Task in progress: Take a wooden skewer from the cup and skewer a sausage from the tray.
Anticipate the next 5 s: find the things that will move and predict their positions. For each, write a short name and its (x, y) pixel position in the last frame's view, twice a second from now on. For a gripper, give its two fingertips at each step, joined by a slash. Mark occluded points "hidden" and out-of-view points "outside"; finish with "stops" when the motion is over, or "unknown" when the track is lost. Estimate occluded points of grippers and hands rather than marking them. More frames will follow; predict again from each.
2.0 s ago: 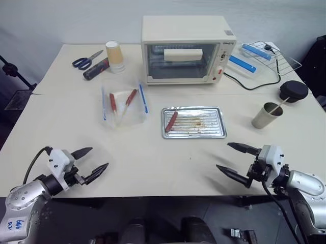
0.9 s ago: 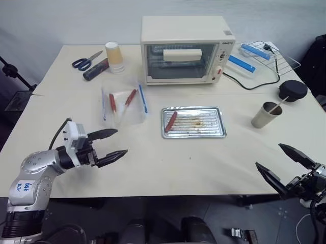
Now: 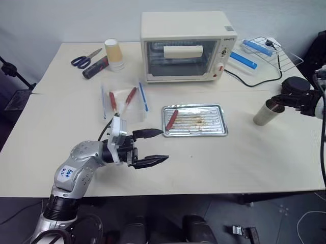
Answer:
wooden skewer: (275, 106) (275, 106) (279, 99) (289, 85) (221, 97) (195, 114) (190, 114) (191, 112) (154, 116) (117, 121) (114, 122)
left gripper: (164, 132)/(169, 157) (162, 130)/(170, 155) (161, 131)/(169, 155) (158, 126)/(168, 149) (164, 118)/(175, 143) (173, 108)/(185, 133) (179, 107)/(190, 126) (183, 113)/(184, 116) (152, 116)/(153, 118) (116, 120)/(117, 122) (113, 120)/(115, 123)
right gripper: (271, 97)/(271, 99) (270, 97)/(270, 99) (283, 88)/(283, 90) (301, 71)/(299, 73) (233, 86)/(231, 88) (208, 102)/(207, 104) (203, 103)/(202, 105) (205, 101)/(203, 103) (225, 136)/(216, 144) (229, 152)/(219, 166) (206, 136)/(199, 147)

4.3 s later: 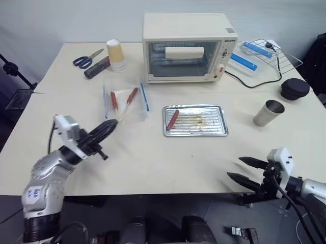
wooden skewer: (118, 121) (115, 122) (113, 122) (111, 123) (114, 120) (118, 119) (131, 137) (142, 152) (145, 156) (146, 158) (146, 159)
red sausage: (173, 120) (172, 119) (172, 119) (172, 117) (174, 117) (175, 115) (185, 136) (191, 152) (191, 154) (193, 153) (194, 154)
left gripper: (117, 120)/(118, 122) (114, 120)/(116, 122) (112, 121)/(113, 123) (110, 121)/(112, 123) (113, 118)/(114, 120) (116, 118)/(118, 120) (131, 135)/(132, 137) (142, 150)/(142, 153) (144, 154)/(144, 156) stops
right gripper: (238, 158)/(227, 173) (215, 143)/(207, 155) (193, 127)/(187, 137) (174, 115)/(171, 121) (175, 116)/(172, 121) (177, 114)/(174, 119) (184, 133)/(183, 139) (188, 148)/(190, 156) (188, 150)/(189, 158) (190, 150)/(191, 157) (191, 150)/(192, 158)

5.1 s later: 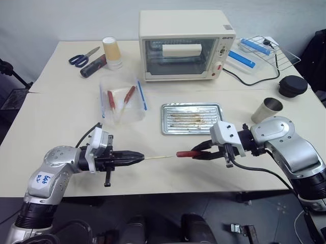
wooden skewer: (146, 159) (147, 158) (147, 158) (149, 159) (148, 158) (149, 158) (157, 156) (168, 153) (170, 156) (162, 160) (148, 140)
red sausage: (194, 154) (194, 154) (194, 153) (194, 153) (194, 153) (194, 154) (193, 153) (193, 150) (195, 154) (186, 158) (164, 135)
left gripper: (144, 156)/(144, 159) (145, 156)/(145, 158) (146, 155)/(146, 158) (148, 156)/(148, 159) (147, 156)/(147, 158) (148, 156)/(148, 158) (156, 154)/(156, 156) (167, 150)/(167, 153) (170, 154)/(170, 156) (161, 157)/(161, 160) (144, 134)/(149, 136)
right gripper: (191, 150)/(192, 158) (191, 150)/(192, 157) (192, 150)/(192, 157) (192, 150)/(193, 157) (192, 150)/(193, 156) (192, 151)/(193, 158) (192, 150)/(193, 156) (192, 148)/(192, 154) (189, 151)/(190, 162) (196, 154)/(199, 174) (207, 136)/(202, 158)

